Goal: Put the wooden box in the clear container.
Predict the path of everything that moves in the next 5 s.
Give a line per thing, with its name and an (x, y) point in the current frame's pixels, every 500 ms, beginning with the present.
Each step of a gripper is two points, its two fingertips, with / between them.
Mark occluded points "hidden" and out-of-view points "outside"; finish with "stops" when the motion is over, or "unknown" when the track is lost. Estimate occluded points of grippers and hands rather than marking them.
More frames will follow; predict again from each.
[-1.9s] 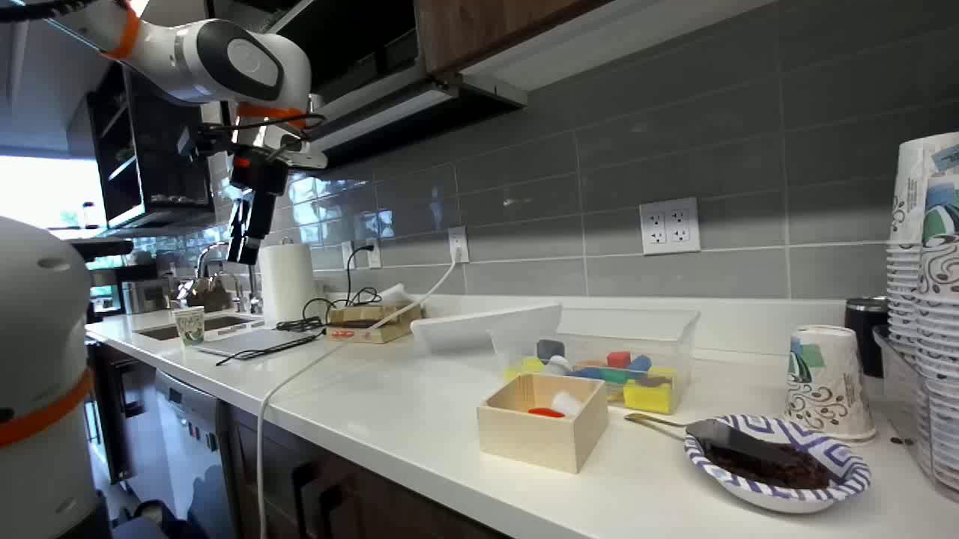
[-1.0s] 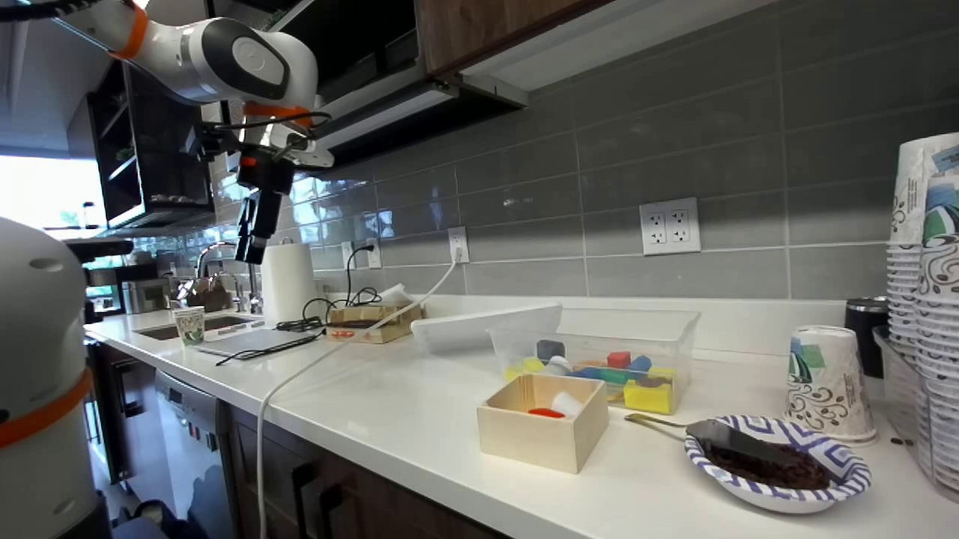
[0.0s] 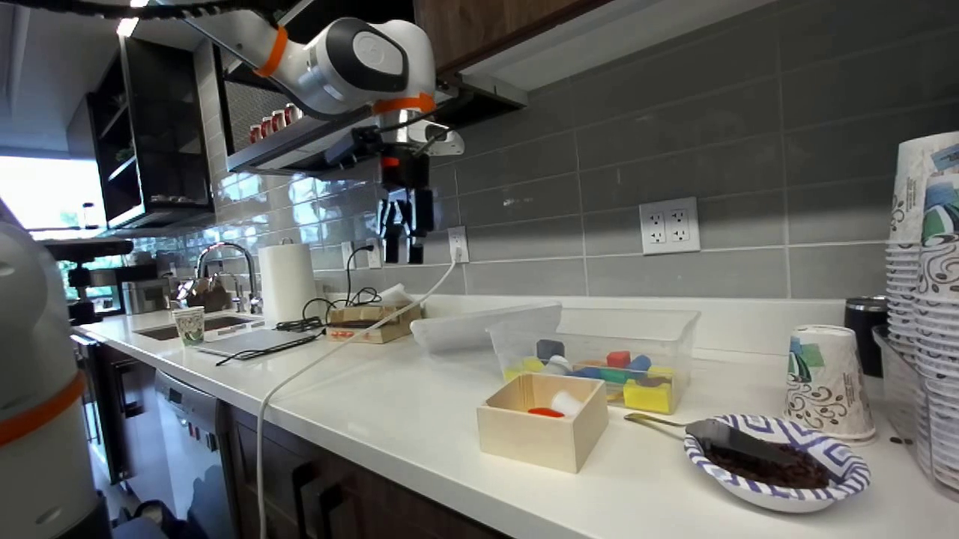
wooden box: (542, 421) (542, 421) (542, 421) (542, 421) (542, 421) (543, 420) (544, 404) (546, 388) (549, 348) (556, 294) (571, 287)
gripper: (414, 263)/(392, 263) (471, 306)/(443, 301) (512, 350)/(476, 349) (531, 370)/(490, 370) (537, 390)/(493, 389) (529, 405)/(505, 404) (521, 407)/(518, 407) (520, 397)/(517, 397) (526, 345)/(523, 345) (536, 278)/(533, 279) (556, 249)/(553, 250)

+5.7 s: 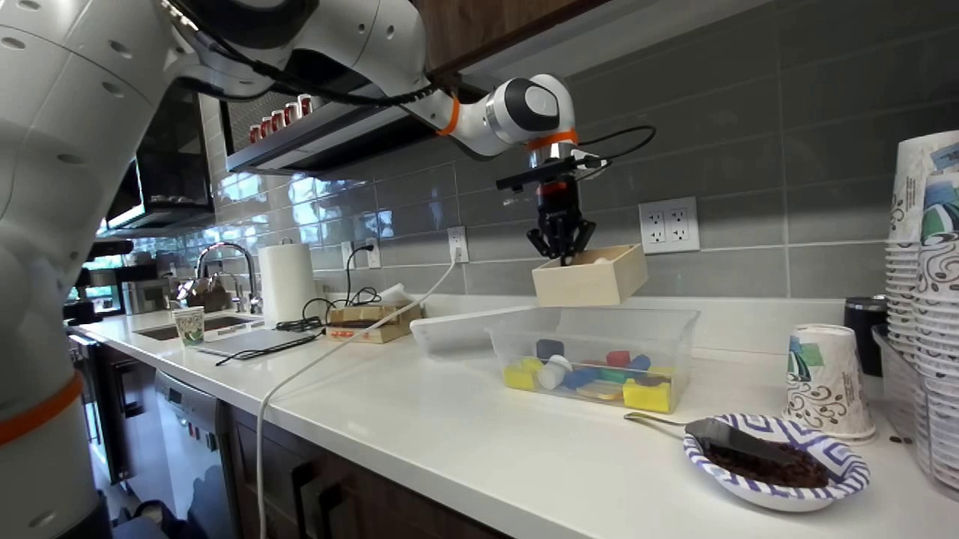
wooden box: (590, 277) (598, 292) (599, 308) (598, 326) (598, 339) (598, 349) stops
gripper: (568, 279)/(565, 279) (575, 292)/(572, 292) (576, 306)/(573, 306) (576, 322)/(573, 322) (576, 337)/(573, 337) (577, 343)/(571, 342) (591, 338)/(559, 335) (595, 321)/(553, 318) (580, 313)/(538, 310) (557, 316)/(517, 311) (529, 322)/(492, 316)

